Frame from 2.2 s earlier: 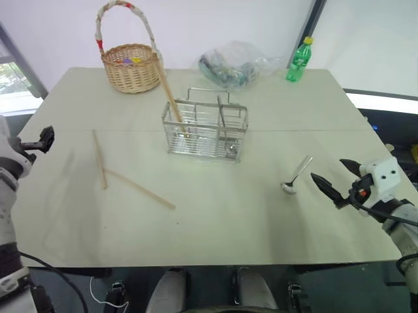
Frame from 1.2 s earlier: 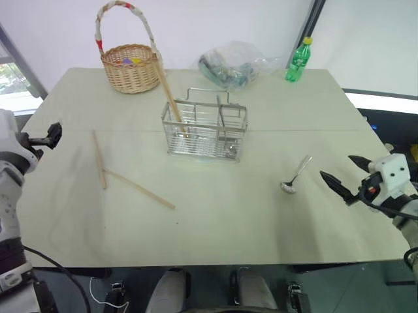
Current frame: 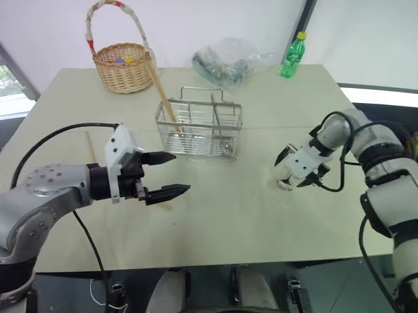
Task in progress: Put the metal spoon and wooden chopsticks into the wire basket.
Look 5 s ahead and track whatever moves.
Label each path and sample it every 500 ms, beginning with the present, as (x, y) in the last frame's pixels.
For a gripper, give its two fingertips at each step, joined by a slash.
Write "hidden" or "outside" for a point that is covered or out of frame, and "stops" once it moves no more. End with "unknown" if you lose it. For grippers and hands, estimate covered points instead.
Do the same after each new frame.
metal spoon: (295, 177) (291, 176) (289, 176) (280, 150) (263, 104) (234, 73) (224, 121) (224, 121) (224, 121) (225, 121) (228, 121)
wooden chopstick: (93, 162) (91, 164) (89, 165) (91, 163) (95, 161) (95, 161) (95, 161) (95, 161) (97, 160) (100, 159) (104, 156)
left gripper: (191, 186)/(176, 156) (193, 174)/(177, 145) (194, 165)/(176, 136) (190, 154)/(172, 125) (185, 140)/(167, 111) (182, 134)/(164, 105) (179, 129)/(159, 100) (150, 108)/(120, 93) (109, 104)/(73, 106) (110, 136)/(82, 137) (107, 143)/(94, 144)
right gripper: (297, 186)/(274, 166) (292, 182)/(280, 172) (286, 179)/(283, 176) (276, 154)/(274, 151) (257, 108)/(257, 105) (230, 71)/(234, 65) (222, 95)/(239, 79) (245, 107)/(254, 81) (247, 182)/(251, 150) (247, 197)/(253, 167) (248, 195)/(256, 165)

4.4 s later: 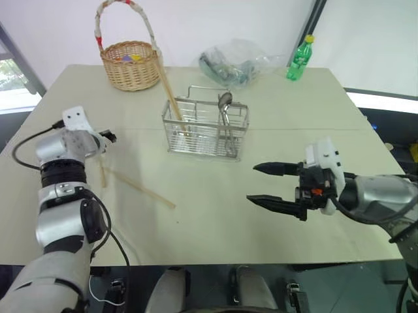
wooden chopstick: (99, 159) (103, 157) (96, 144) (73, 86) (149, 32) (173, 47) (186, 77) (196, 92) (201, 98) stops
left gripper: (111, 135)/(80, 136) (107, 142)/(91, 143) (93, 134)/(89, 134) (67, 63)/(62, 63) (146, 6)/(141, 6) (174, 39)/(169, 38) (166, 66)/(150, 66) (136, 86)/(105, 87) (122, 126)/(94, 132) (120, 142)/(102, 147) (119, 159)/(111, 162)
right gripper: (246, 197)/(253, 168) (248, 195)/(255, 166) (250, 194)/(258, 164) (255, 191)/(264, 162) (257, 185)/(268, 158) (264, 169)/(279, 145) (264, 166)/(279, 143) (261, 169)/(273, 145) (260, 182)/(269, 155) (257, 186)/(267, 158) (255, 189)/(265, 162)

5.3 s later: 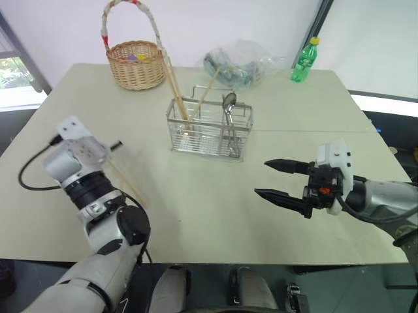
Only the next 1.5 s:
wooden chopstick: (122, 177) (149, 140) (175, 102) (195, 94)
left gripper: (104, 155)/(101, 156) (138, 112)/(134, 113) (172, 70)/(168, 69) (199, 52)/(185, 50)
right gripper: (254, 190)/(264, 163) (254, 186)/(265, 161) (254, 183)/(267, 159) (254, 181)/(268, 157)

